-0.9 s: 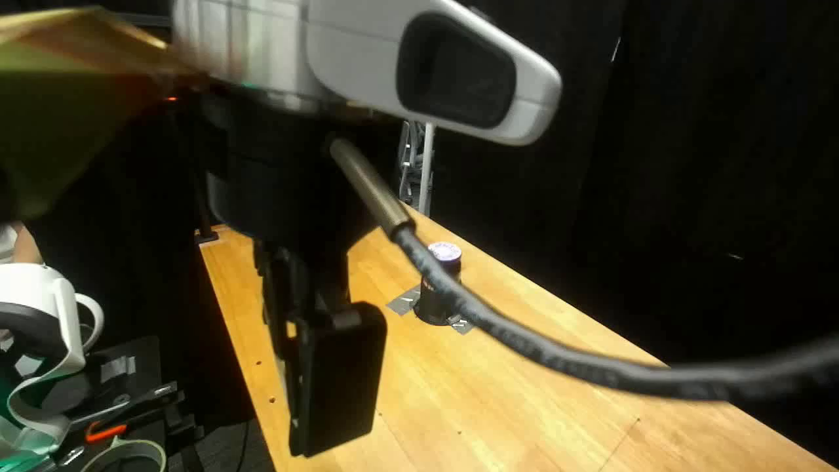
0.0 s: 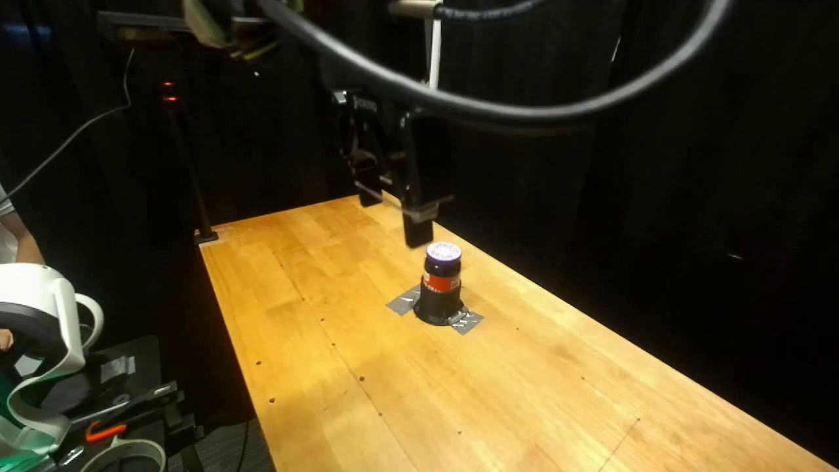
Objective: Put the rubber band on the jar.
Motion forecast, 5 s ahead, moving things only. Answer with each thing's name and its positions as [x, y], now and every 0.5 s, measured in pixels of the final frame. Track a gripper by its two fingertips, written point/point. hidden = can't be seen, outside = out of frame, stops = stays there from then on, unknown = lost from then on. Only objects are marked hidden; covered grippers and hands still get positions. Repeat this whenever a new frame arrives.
thin rubber band: [401, 201] [429, 170] [448, 207] [454, 226] [454, 239] [454, 250] [453, 258] [452, 260] [458, 259] [449, 263] [435, 267]
gripper: [419, 250]/[373, 211] [453, 194]/[417, 179] [468, 231]/[435, 213] [469, 250]/[438, 230] [468, 258]/[439, 237] [469, 270]/[441, 248] [472, 276]/[444, 254] [465, 279]/[438, 257] [476, 279]/[449, 256] [466, 283]/[440, 261] [439, 294]/[414, 269]

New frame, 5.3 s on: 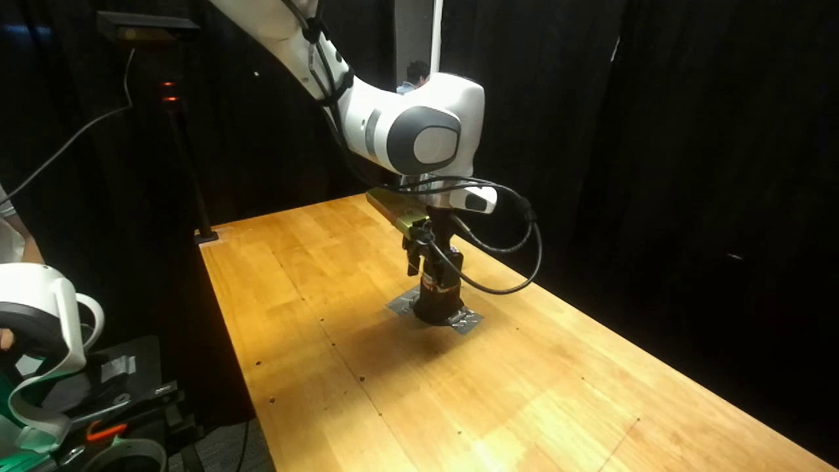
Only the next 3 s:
gripper: [436, 300]/[412, 275] [424, 297]/[414, 287] [422, 285]/[422, 285] [415, 273]/[415, 273] [415, 267]/[415, 267] [407, 258]/[406, 257] [404, 255]/[404, 254]

